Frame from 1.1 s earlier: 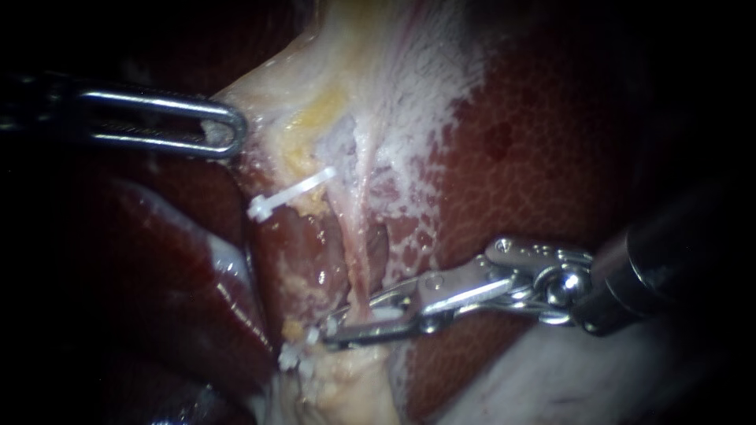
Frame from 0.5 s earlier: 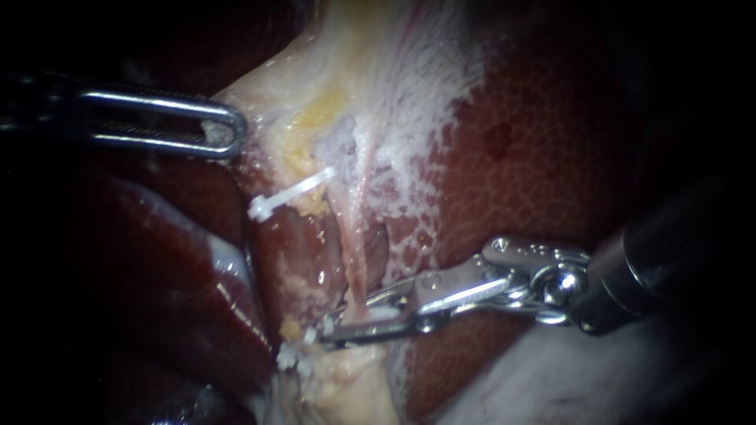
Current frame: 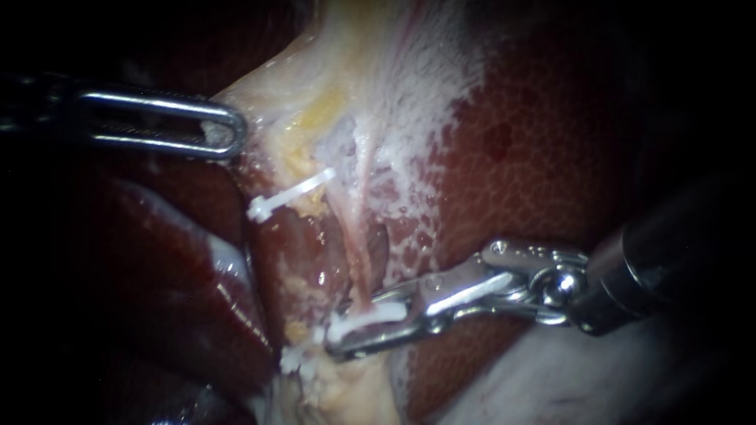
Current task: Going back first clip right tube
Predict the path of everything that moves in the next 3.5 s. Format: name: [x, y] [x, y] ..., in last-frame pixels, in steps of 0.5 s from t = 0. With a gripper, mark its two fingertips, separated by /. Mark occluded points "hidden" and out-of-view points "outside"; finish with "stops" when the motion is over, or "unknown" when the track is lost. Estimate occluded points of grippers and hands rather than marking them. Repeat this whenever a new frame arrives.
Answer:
white surgical clip: [291, 195] [291, 195] [291, 195] [292, 196] [292, 196] [298, 198] [324, 209] [351, 216]
pale gallbladder: [324, 97] [324, 97] [324, 97] [324, 97] [324, 97] [329, 99] [344, 105] [358, 110]
left gripper: [244, 136]/[240, 130] [244, 136]/[240, 130] [244, 136]/[240, 130] [246, 137]/[241, 131] [246, 138]/[242, 132] [255, 141]/[250, 135] [284, 155]/[278, 148] [311, 169]/[305, 162]
right gripper: [330, 319]/[331, 353] [332, 308]/[338, 359] [334, 296]/[345, 366] [377, 266]/[386, 338] [422, 233]/[435, 311] [450, 211]/[464, 292] [455, 211]/[468, 291] [463, 209]/[477, 289]

